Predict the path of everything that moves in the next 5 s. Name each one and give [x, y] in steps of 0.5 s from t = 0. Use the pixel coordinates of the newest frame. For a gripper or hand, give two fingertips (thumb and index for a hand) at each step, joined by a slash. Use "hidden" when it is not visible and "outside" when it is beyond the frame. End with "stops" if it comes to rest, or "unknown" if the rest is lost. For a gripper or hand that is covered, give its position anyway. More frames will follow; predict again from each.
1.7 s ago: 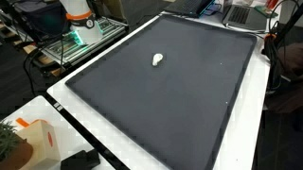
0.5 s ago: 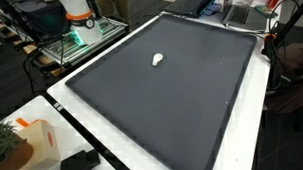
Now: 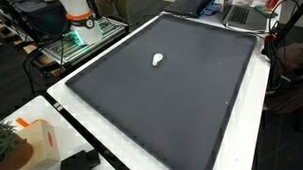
gripper: outside [110, 14]/[134, 7] [112, 13]/[135, 6] [133, 22]/[152, 14] [147, 27]/[162, 20] [149, 28]/[164, 21] [151, 35]/[167, 27] [153, 35]/[168, 28] [155, 33]/[169, 25] [158, 28]/[173, 20] [157, 36]/[170, 29]

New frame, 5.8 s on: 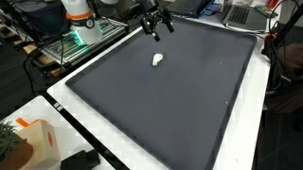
gripper: [159, 42]/[171, 34] [155, 46]/[164, 40] [154, 48]/[163, 43] [154, 49]/[163, 43] [153, 49]/[163, 42] [153, 50]/[163, 42] [149, 52]/[161, 46] [157, 42]/[169, 34] [157, 41]/[170, 33] [148, 41]/[163, 34] [149, 40]/[164, 33]

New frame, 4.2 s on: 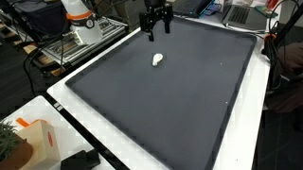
gripper: [152, 42]/[167, 35] [149, 40]/[164, 33] [148, 42]/[164, 34] [146, 46]/[159, 33] [147, 45]/[162, 33] [144, 45]/[160, 35] [145, 46]/[161, 37] [159, 48]/[172, 38] [163, 52]/[175, 42] [160, 54]/[172, 44] [159, 57]/[172, 47]

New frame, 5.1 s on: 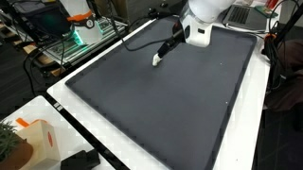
gripper: [160, 57]/[172, 48] [161, 63]/[174, 54] [159, 66]/[172, 58] [159, 68]/[172, 59] [161, 65]/[175, 57] [158, 47]/[173, 38] [152, 31]/[168, 21] [148, 27]/[164, 18] [145, 38]/[160, 29] [140, 29]/[156, 19] [140, 29]/[156, 19]

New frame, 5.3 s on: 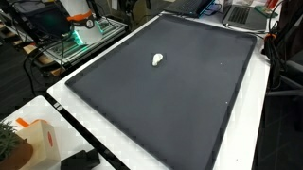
white plastic dough scraper: hidden hidden [142, 1] [141, 2] [140, 1] [138, 1] [138, 1] [138, 1] [142, 5] [149, 24] [151, 32]
human hand: outside outside [148, 7]/[141, 6] [145, 9]/[140, 10] [143, 8]/[138, 11] [146, 13]/[139, 14] outside outside outside outside outside
gripper: [133, 20]/[148, 9] [132, 11]/outside [130, 8]/outside [127, 0]/outside outside outside outside outside [140, 1]/[141, 1] [151, 26]/[151, 26] [152, 31]/[152, 31]

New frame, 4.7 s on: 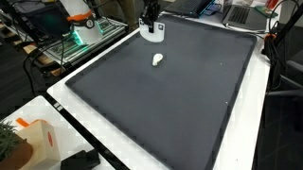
white plastic dough scraper: [152, 32] [151, 32] [150, 38] [153, 41] [157, 43] [158, 46] [159, 48] [160, 50] [163, 49] [166, 48] [167, 49]
gripper: [151, 32]/[152, 32] [150, 34]/[150, 34] [149, 39]/[150, 38] [156, 42]/[156, 42] [157, 45]/[158, 44] [158, 48]/[158, 48] [159, 51]/[159, 50] [160, 51]/[160, 51] [162, 51]/[162, 51] [165, 50]/[165, 50] [166, 50]/[166, 49]

